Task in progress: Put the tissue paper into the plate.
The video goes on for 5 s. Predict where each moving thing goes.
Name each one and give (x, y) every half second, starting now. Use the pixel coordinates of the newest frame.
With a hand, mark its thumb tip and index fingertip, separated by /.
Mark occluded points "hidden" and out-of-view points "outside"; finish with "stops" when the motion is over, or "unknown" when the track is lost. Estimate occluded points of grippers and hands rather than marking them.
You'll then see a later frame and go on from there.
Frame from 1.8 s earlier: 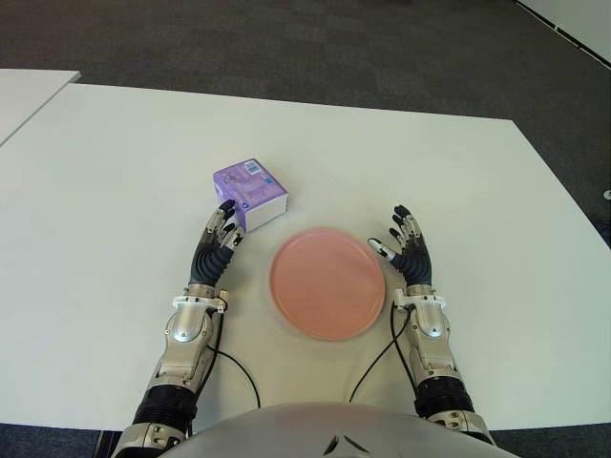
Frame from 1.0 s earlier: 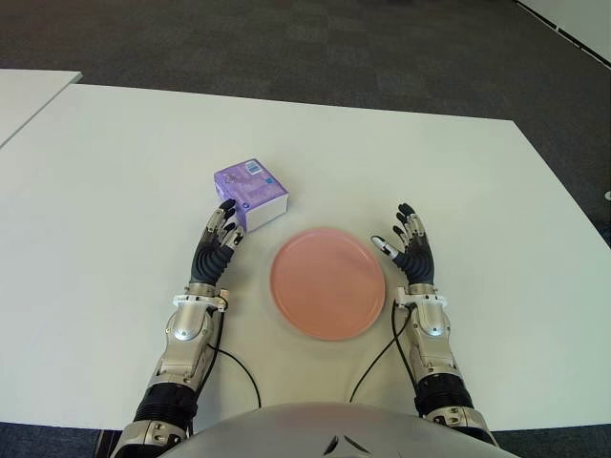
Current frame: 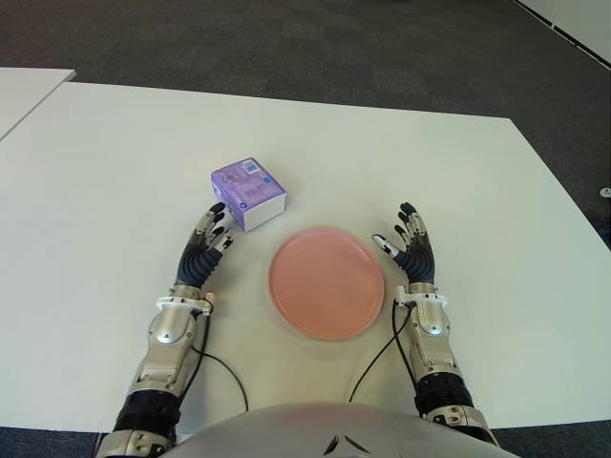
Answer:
hand on the left: (230, 238)/(223, 204) (221, 179)/(196, 126) (225, 180)/(182, 108) (256, 194)/(230, 120) (281, 218)/(281, 155) (290, 228)/(297, 172) (291, 219)/(299, 163) (282, 196)/(287, 135) (270, 184)/(271, 121) (258, 177)/(252, 116) (256, 189)/(249, 133)
hand on the right: (373, 236)/(404, 203) (370, 235)/(401, 202) (370, 233)/(401, 201) (370, 231)/(400, 199) (369, 230)/(400, 197) (368, 229)/(400, 197) (367, 229)/(399, 198) (366, 229)/(397, 198) stops

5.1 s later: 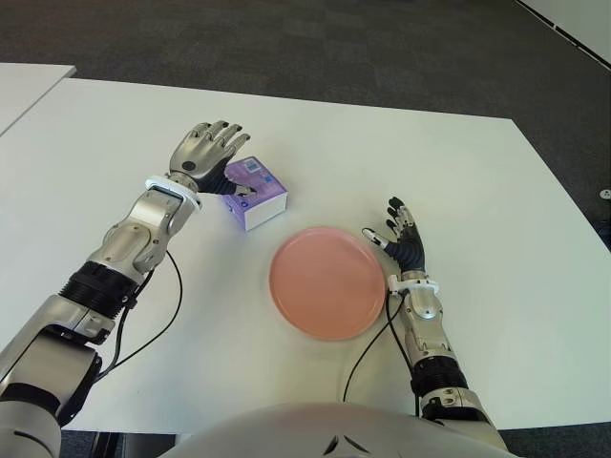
hand on the left: (256, 193)/(249, 137) (259, 197)/(251, 145) (263, 201)/(255, 151) (269, 199)/(260, 146) (272, 203)/(264, 150) (266, 209)/(258, 161) (266, 211)/(257, 164) (268, 212)/(259, 165) (269, 214)/(261, 166) stops

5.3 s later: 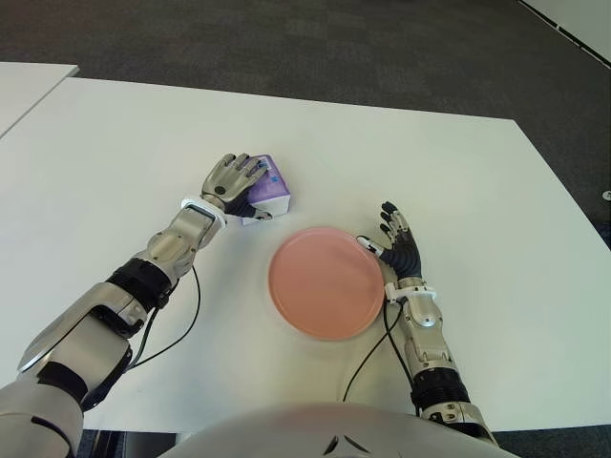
purple tissue pack: (256, 189) (256, 187) (255, 185) (255, 185) (255, 185) (254, 187) (253, 191) (252, 192) (250, 188) (252, 173) (275, 132)
hand on the left: (272, 217)/(266, 169) (271, 217)/(265, 170) (271, 214)/(263, 167) (272, 215)/(264, 168) (272, 214)/(264, 169) (270, 214)/(262, 172) (271, 213)/(261, 175) (274, 212)/(262, 175) (273, 205)/(261, 169) (276, 188)/(260, 150) (299, 150)/(277, 104)

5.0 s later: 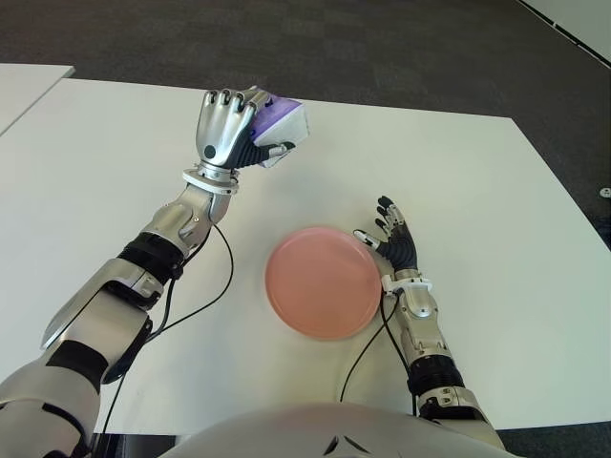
purple tissue pack: (269, 128) (312, 178) (320, 216) (313, 247) (320, 244) (325, 232) stops
round pink plate: (324, 282) (324, 282) (324, 282) (324, 282) (323, 275) (327, 257) (331, 243) stops
hand on the left: (295, 145)/(272, 100) (329, 204)/(316, 152) (333, 243)/(328, 191) (320, 269)/(328, 223) (324, 255)/(326, 214) (325, 245)/(321, 209) (319, 249)/(314, 215) (307, 265)/(309, 231) (299, 274)/(304, 239) (306, 232)/(307, 191) (287, 185)/(273, 148)

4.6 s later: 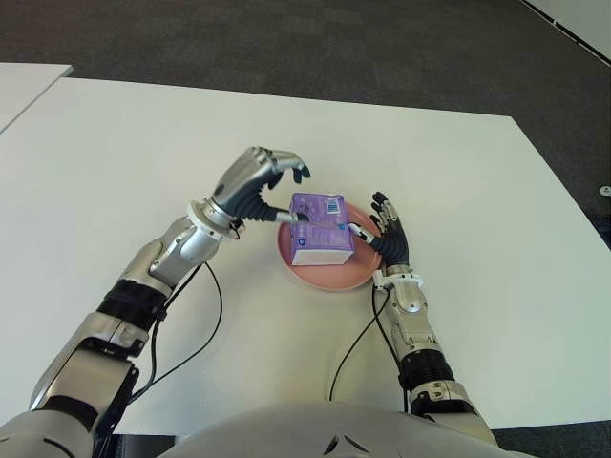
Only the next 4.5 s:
hand on the left: (308, 219)/(308, 176) (279, 173)/(261, 137) (260, 159)/(239, 133) (251, 153)/(218, 119) (263, 197)/(235, 167) (263, 211)/(241, 181) (262, 209)/(243, 175) (258, 206)/(238, 172) (252, 203)/(231, 169) (249, 211)/(229, 183)

